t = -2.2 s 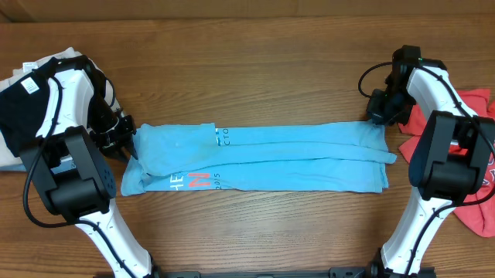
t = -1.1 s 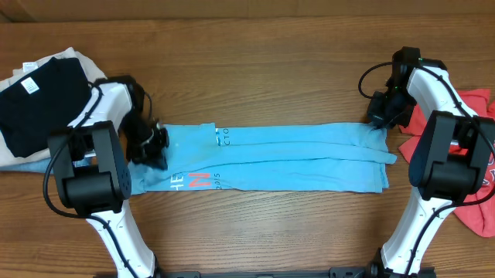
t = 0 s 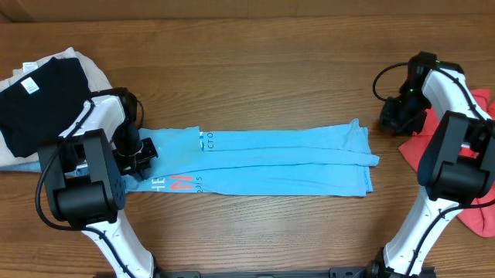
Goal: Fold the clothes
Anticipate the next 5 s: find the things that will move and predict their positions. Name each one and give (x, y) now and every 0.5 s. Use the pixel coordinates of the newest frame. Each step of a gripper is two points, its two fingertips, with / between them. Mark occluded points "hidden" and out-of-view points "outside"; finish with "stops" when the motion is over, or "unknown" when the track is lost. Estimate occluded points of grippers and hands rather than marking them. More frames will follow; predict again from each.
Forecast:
light blue printed t-shirt: (244, 161) (238, 160) (238, 160) (244, 157) (256, 153) (256, 152) (247, 153) (238, 154) stops
robot's left gripper: (143, 179)/(145, 178) (126, 140)/(140, 133) (124, 140)/(139, 132) (126, 142)/(140, 135) stops
robot's right gripper: (382, 132)/(392, 136) (365, 137)/(383, 147) (347, 150)/(359, 160) (346, 155)/(348, 155) (379, 129)/(380, 129) (298, 135)/(300, 135) (259, 148)/(269, 146) (238, 150)/(251, 147) (255, 142)/(271, 140) (243, 148)/(262, 142) (257, 148)/(272, 144)

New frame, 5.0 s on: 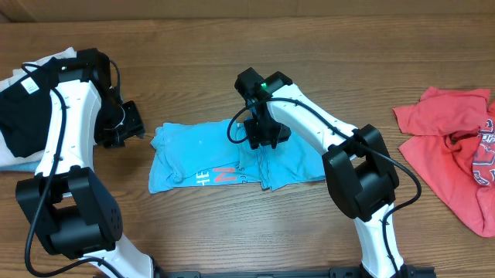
robot's left gripper: (126, 145)/(143, 137) (126, 145)/(143, 137) (126, 145)/(143, 137) (126, 145)/(143, 137) (128, 146)/(144, 138) (187, 137)/(203, 135) (245, 150)/(264, 152) (250, 174)/(269, 174) (254, 176)/(266, 175) (257, 174)/(257, 174) (239, 160)/(246, 160)
robot's right gripper: (257, 148)/(272, 144) (262, 146)/(264, 146) (259, 138)/(260, 138) (255, 133)/(258, 132) (268, 141)/(277, 139) (301, 125)/(316, 125) (344, 106)/(363, 109) (349, 106)/(368, 109) stops

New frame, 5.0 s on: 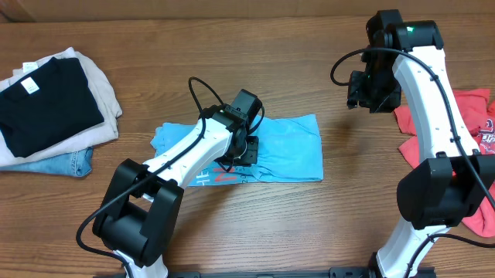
light blue printed t-shirt: (236, 152) (236, 152) (236, 152) (236, 152) (236, 152) (233, 152) (217, 151) (194, 146) (217, 148) (224, 150) (224, 150)
robot's left gripper: (239, 160)/(246, 160) (221, 155)/(231, 155) (152, 145)/(176, 137) (152, 158)/(175, 151) (156, 166)/(178, 160) (161, 163)/(176, 159) (155, 156)/(157, 156) (135, 125)/(138, 124) (203, 126)/(206, 126) (223, 131)/(226, 131) (228, 131)/(236, 132)

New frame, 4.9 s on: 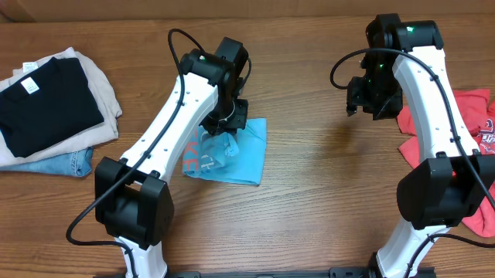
light blue printed t-shirt: (224, 150) (224, 150) (224, 150) (224, 150) (228, 149) (228, 149) (231, 152) (237, 156) (240, 161) stops
robot's left gripper: (228, 130)/(233, 131) (232, 132)/(243, 133) (206, 128)/(215, 128) (210, 155)/(219, 154) (244, 164)/(254, 164) (254, 173)/(262, 174) (232, 119)/(242, 120) (253, 143)/(261, 143) (267, 163)/(275, 164) (240, 149)/(259, 151) (190, 117)/(210, 115)

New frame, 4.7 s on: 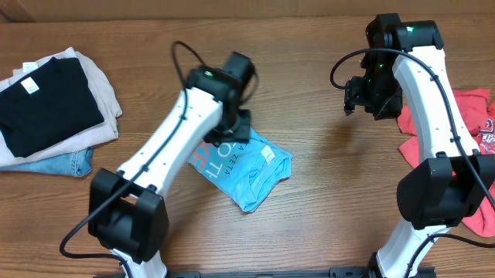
light blue printed t-shirt: (241, 164) (241, 164) (241, 164) (242, 164) (212, 151) (136, 118) (91, 108) (73, 101) (54, 97) (48, 93) (40, 93)
robot's left gripper: (218, 138)/(239, 137) (194, 117)/(215, 117) (213, 126)/(232, 129) (233, 136)/(236, 137) (201, 128)/(202, 128) (114, 80)/(116, 80) (81, 81)/(83, 81) (27, 66)/(29, 66) (11, 79)/(13, 78) (1, 75)/(3, 75) outside

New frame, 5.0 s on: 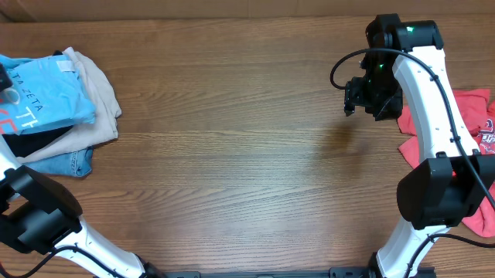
light blue printed t-shirt: (40, 93) (43, 103) stops
robot's left gripper: outside outside outside/(16, 75) (78, 82)/(111, 66) (139, 94)/(177, 88) (133, 117)/(173, 109) (125, 118)/(175, 122) (119, 181)/(169, 186) stops
robot's right gripper: (347, 116)/(375, 119) (347, 116)/(375, 120) (346, 115)/(375, 119) (330, 98)/(368, 105) (322, 83)/(357, 91) (329, 92)/(367, 100) (346, 99)/(387, 107) (353, 148)/(394, 154) (356, 156)/(397, 162) (350, 158)/(391, 162) (355, 166)/(397, 168)

